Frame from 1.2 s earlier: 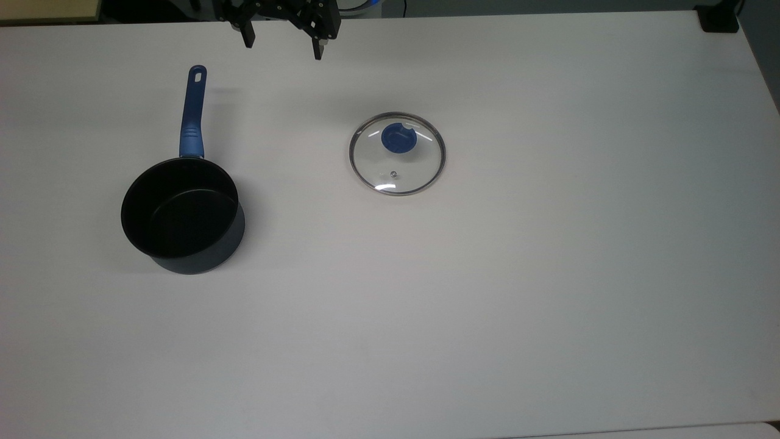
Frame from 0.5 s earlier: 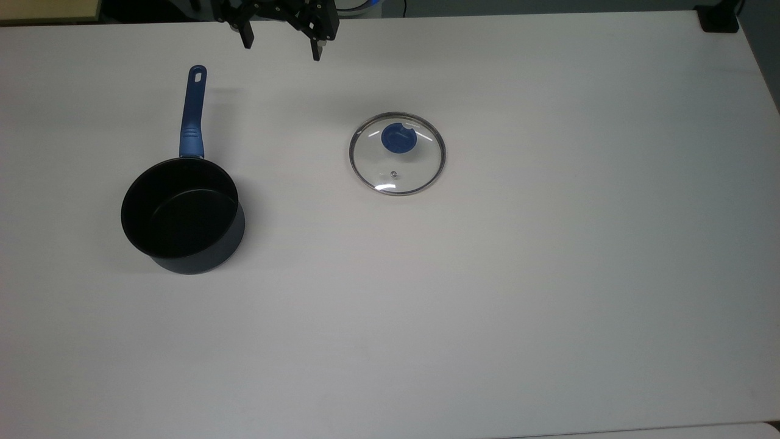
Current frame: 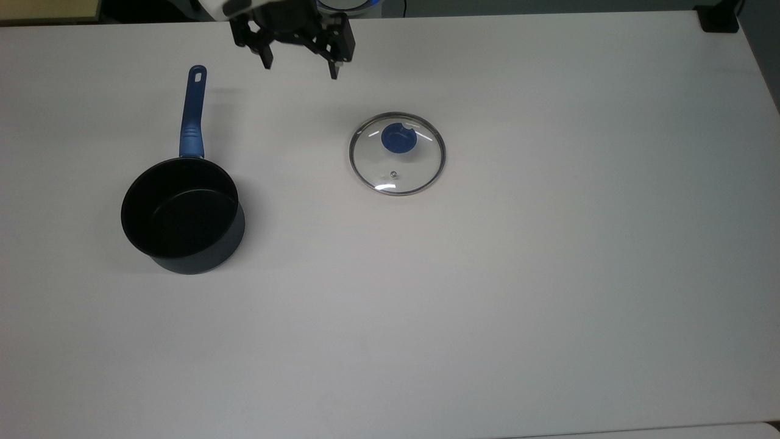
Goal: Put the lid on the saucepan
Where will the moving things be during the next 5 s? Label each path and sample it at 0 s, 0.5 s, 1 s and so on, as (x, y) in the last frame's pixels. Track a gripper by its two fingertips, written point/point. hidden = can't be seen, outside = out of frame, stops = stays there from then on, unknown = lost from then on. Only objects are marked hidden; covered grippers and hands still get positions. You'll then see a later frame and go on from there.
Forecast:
glass lid with blue knob: (397, 152) (397, 152) (397, 152) (397, 152) (397, 152) (396, 152) (389, 142) (368, 113) (326, 104) (259, 131) (207, 155)
robot gripper: (267, 68)/(334, 78) (323, 107)/(385, 113) (345, 117)/(402, 127) (360, 125)/(413, 142) (366, 135)/(418, 154) (370, 139)/(416, 156) (367, 131)/(404, 145) (344, 100)/(383, 115) (299, 88)/(339, 105) (231, 111)/(269, 134) (179, 132)/(213, 159)

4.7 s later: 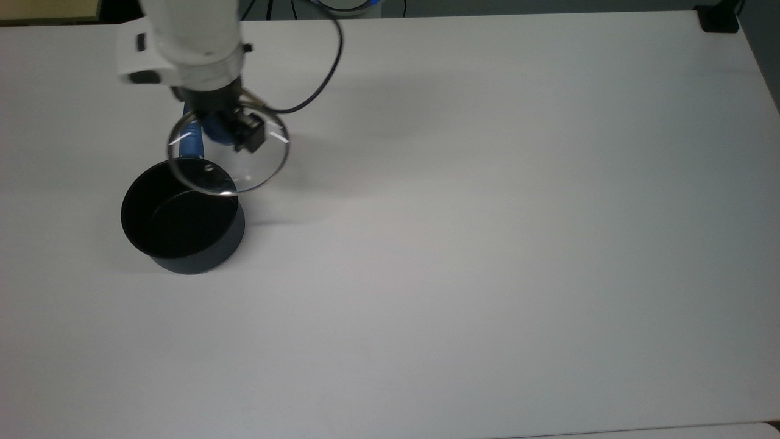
glass lid with blue knob: (228, 148) (192, 160) (155, 178) (165, 190) (171, 197) (173, 201) stops
robot gripper: (200, 126)/(235, 151) (165, 137)/(197, 165) (128, 154)/(160, 184) (137, 168)/(167, 197) (141, 176)/(172, 205) (145, 178)/(174, 208) (149, 181)/(178, 212) (147, 180)/(183, 215) (140, 174)/(188, 218) (142, 147)/(198, 188) (192, 103)/(255, 134)

